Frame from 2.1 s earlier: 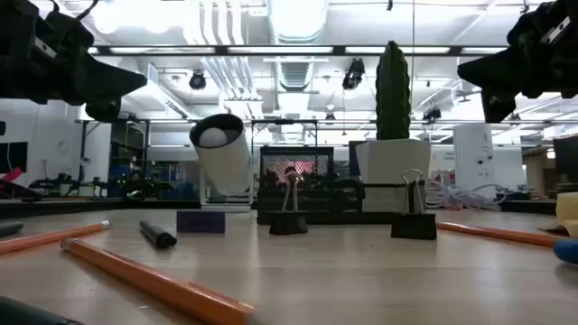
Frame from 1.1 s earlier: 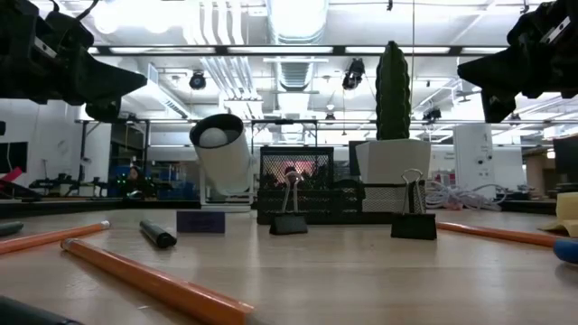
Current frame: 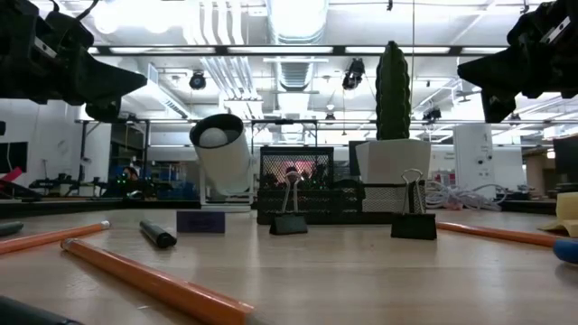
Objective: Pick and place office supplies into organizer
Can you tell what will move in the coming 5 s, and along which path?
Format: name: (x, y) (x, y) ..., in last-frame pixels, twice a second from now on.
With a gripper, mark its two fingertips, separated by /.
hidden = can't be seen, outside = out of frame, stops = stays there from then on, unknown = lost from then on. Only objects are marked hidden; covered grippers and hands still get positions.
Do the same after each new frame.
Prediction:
robot's left gripper: (144, 94)/(144, 94) (144, 94)/(144, 94) (144, 94)/(144, 94) (146, 85)/(146, 85) (142, 22)/(142, 22) (150, 13)/(146, 4) outside outside outside outside outside
robot's right gripper: (456, 72)/(456, 72) (456, 72)/(456, 72) (454, 77)/(454, 77) (452, 85)/(452, 85) (445, 74)/(445, 74) (449, 41)/(448, 45) outside/(434, 10) outside/(409, 3) outside outside outside

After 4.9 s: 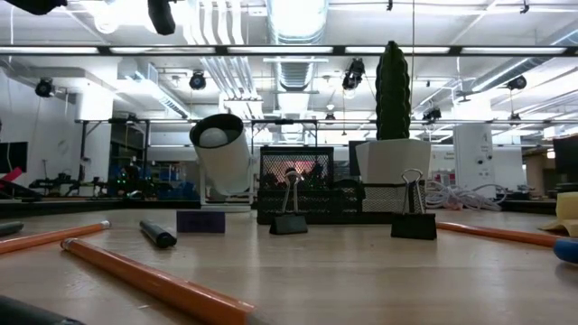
yellow sticky note pad: (571, 217) (571, 217) (571, 217) (571, 217) (571, 217) (571, 217) (571, 217) (571, 217) (573, 216) (575, 216) (576, 206)
robot's right gripper: outside outside outside/(561, 24) outside outside/(576, 142) outside outside outside outside outside outside

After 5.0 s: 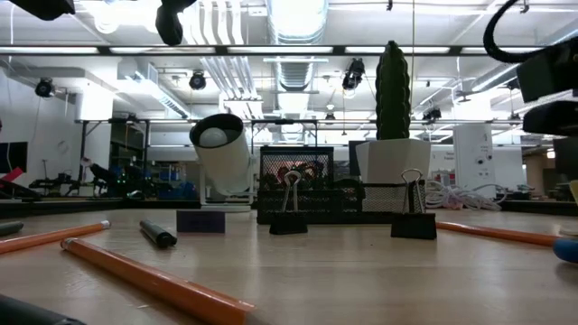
yellow sticky note pad: (576, 206) (567, 167) (514, 127) (459, 127) (409, 129) (383, 143) (368, 147) (371, 160) (372, 170) (371, 188) (368, 192)
robot's right gripper: outside outside (517, 123)/(517, 123) (452, 128)/(452, 128) (403, 133)/(403, 133) (379, 147)/(379, 147) (363, 151)/(363, 151) (372, 172)/(372, 172) (364, 175)/(364, 175) (366, 193)/(366, 193) (363, 197)/(362, 197)

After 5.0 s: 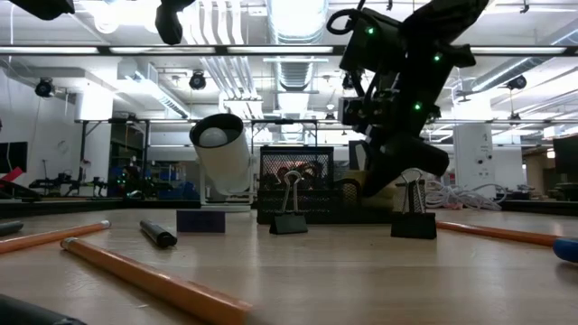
robot's right gripper: (363, 197)/(362, 197) (363, 198)/(363, 197) (372, 202)/(370, 200) (369, 195)/(363, 189) (379, 193)/(374, 190) (350, 130)/(350, 133) (360, 86)/(365, 94) (382, 89)/(387, 103) (399, 112)/(397, 127) (417, 143)/(419, 154) (408, 180)/(415, 188)

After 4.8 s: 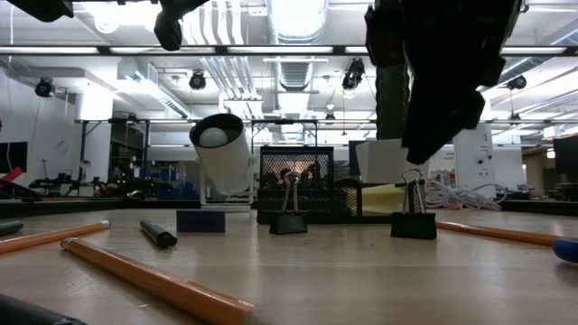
black binder clip: (414, 213) (414, 213) (414, 213) (415, 213) (417, 212) (407, 192) (356, 162) (318, 150) (313, 160) (316, 176) (320, 189)
robot's right gripper: (408, 154)/(412, 167) (409, 188)/(416, 194) (402, 193)/(409, 198) (410, 201)/(413, 204) (412, 203)/(413, 203) (408, 190)/(408, 190) (350, 152)/(350, 152) (311, 138)/(311, 138) (311, 148)/(311, 148) (311, 175)/(311, 175) (317, 181)/(317, 181)

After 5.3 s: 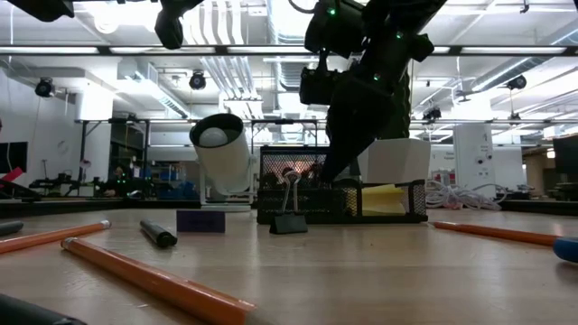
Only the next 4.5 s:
robot's right gripper: (322, 183)/(322, 183) (322, 183)/(322, 183) (322, 183)/(322, 183) (322, 183)/(322, 184) (314, 170)/(316, 172) (295, 116)/(301, 123) (367, 110)/(378, 116) (420, 100)/(435, 107) (435, 99)/(461, 119) (432, 168)/(462, 178)

